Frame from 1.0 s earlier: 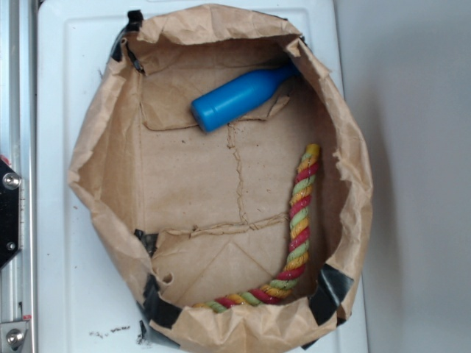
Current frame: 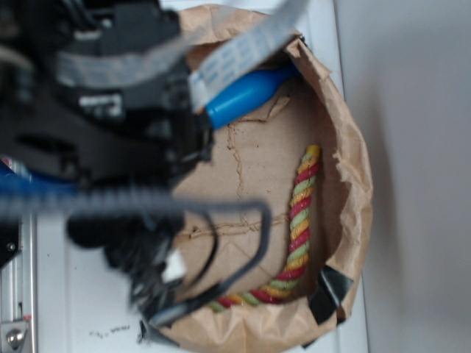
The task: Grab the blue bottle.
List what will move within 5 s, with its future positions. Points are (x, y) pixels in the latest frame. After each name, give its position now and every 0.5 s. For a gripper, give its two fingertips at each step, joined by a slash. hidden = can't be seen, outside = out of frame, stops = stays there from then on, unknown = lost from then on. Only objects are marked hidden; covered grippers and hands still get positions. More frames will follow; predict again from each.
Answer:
blue plastic bottle: (244, 96) (244, 96) hidden hidden hidden (241, 85) hidden (243, 79) (244, 71) stops
black robot gripper: (174, 265)/(103, 188) (248, 218)/(173, 140) (258, 210)/(190, 140) (273, 185)/(202, 121) (263, 173)/(201, 110) (252, 161)/(199, 98) (258, 154)/(209, 90) (248, 164)/(198, 96) (238, 144)/(185, 79) (244, 128)/(204, 54) (242, 124)/(216, 44)

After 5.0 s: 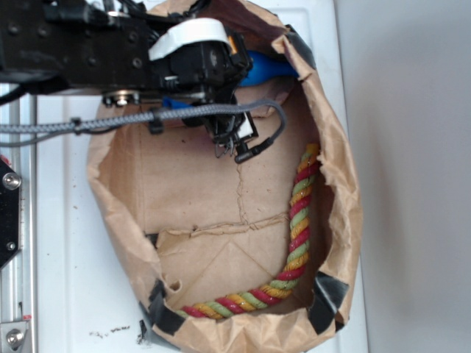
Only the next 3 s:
blue plastic bottle: (242, 70) (242, 70) (242, 70) (239, 77) (240, 82) (241, 87) (242, 90)
black robot gripper: (242, 124)/(216, 44) (242, 121)/(216, 42) (241, 125)/(218, 44) (255, 102)/(228, 39) (258, 103)/(233, 46) (257, 109)/(237, 56) (257, 113)/(240, 63)

